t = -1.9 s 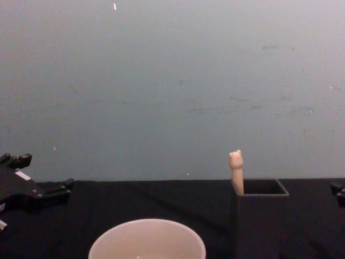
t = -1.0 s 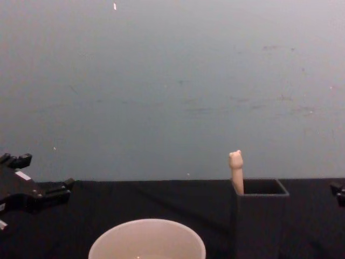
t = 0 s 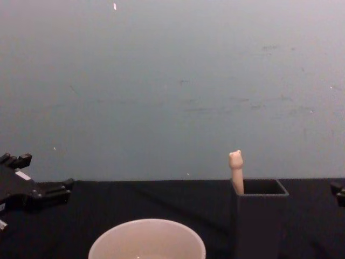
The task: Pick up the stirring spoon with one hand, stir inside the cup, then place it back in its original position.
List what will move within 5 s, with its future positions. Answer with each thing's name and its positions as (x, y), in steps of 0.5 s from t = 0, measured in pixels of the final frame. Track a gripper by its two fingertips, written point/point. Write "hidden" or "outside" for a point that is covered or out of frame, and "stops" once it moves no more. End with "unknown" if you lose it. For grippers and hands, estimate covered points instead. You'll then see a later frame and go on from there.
robot's right gripper: (337, 187)/outside (337, 187)/outside (336, 183)/outside (324, 156)/outside (294, 150)/(328, 133) (268, 165)/(298, 147) (242, 171)/(271, 153) (223, 174)/(252, 156) (216, 178)/(244, 161) (216, 179)/(244, 162) (218, 178)/(246, 159)

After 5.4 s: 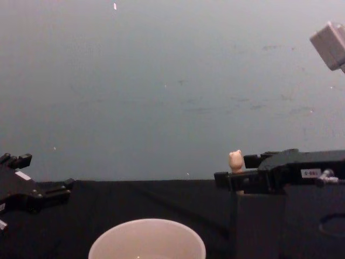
spoon with beige handle: (239, 203) (239, 203) (240, 202) (241, 200) (241, 186) (244, 153) (248, 124) (250, 104) (229, 99) (194, 111) (164, 140)
robot's right gripper: (218, 180)/(246, 162) (219, 179)/(245, 162) (225, 175)/(239, 166) (232, 172)/(237, 168) (232, 162)/(238, 159) (240, 116)/(245, 113) (246, 89)/(252, 87) (250, 65)/(256, 63) (232, 60)/(238, 58) (190, 67)/(196, 65) (165, 98)/(171, 94)

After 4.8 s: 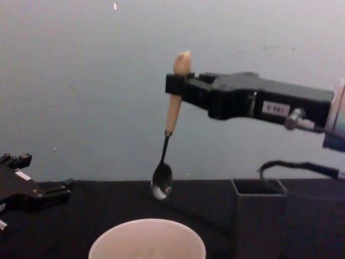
spoon with beige handle: (171, 124) (166, 167) (162, 197) (156, 213) (159, 214) (171, 219) (164, 227) (157, 234) (148, 224) (160, 218) (173, 217)
robot's right gripper: (171, 83)/(178, 80) (163, 126)/(170, 122) (161, 164)/(168, 158) (152, 174)/(159, 168) (155, 177)/(162, 171) (172, 182)/(178, 176) (180, 187)/(186, 180) (155, 194)/(162, 187) (142, 185)/(149, 178) (158, 180)/(165, 175) (173, 177)/(180, 172)

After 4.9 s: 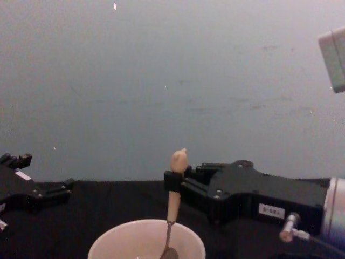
spoon with beige handle: (172, 215) (173, 228) (155, 234) (157, 229) (165, 223) (174, 217) (167, 227) (145, 217) (143, 210) (155, 206) (167, 213)
robot's right gripper: (170, 177)/(177, 172) (174, 188)/(181, 182) (153, 195)/(160, 188) (142, 189)/(149, 183) (155, 176)/(162, 171) (171, 181)/(178, 175) (165, 188)/(171, 182) (143, 178)/(150, 172) (140, 173)/(147, 168) (153, 170)/(160, 165) (164, 177)/(170, 171)

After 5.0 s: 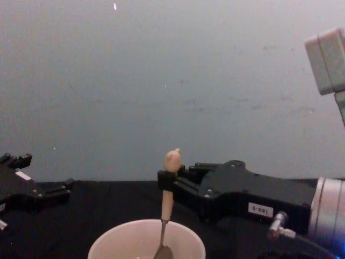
spoon with beige handle: (167, 213) (179, 159) (198, 125) (228, 124) (258, 122) (271, 137) (267, 173) (264, 193) (264, 196) (258, 199) (251, 203)
robot's right gripper: (164, 177)/(170, 171) (175, 131)/(181, 127) (204, 61)/(211, 58) (248, 52)/(255, 50) (269, 76)/(276, 73) (270, 99)/(277, 96) (264, 137)/(271, 133) (261, 160)/(267, 156) (261, 164)/(268, 160) (253, 165)/(272, 155) (245, 170)/(280, 150)

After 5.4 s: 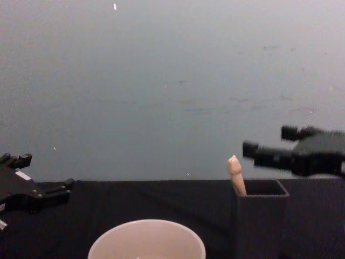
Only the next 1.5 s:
robot's right gripper: (248, 147)/(285, 130) (297, 141)/(340, 128) (302, 175)/(344, 162) (301, 174)/(344, 161)

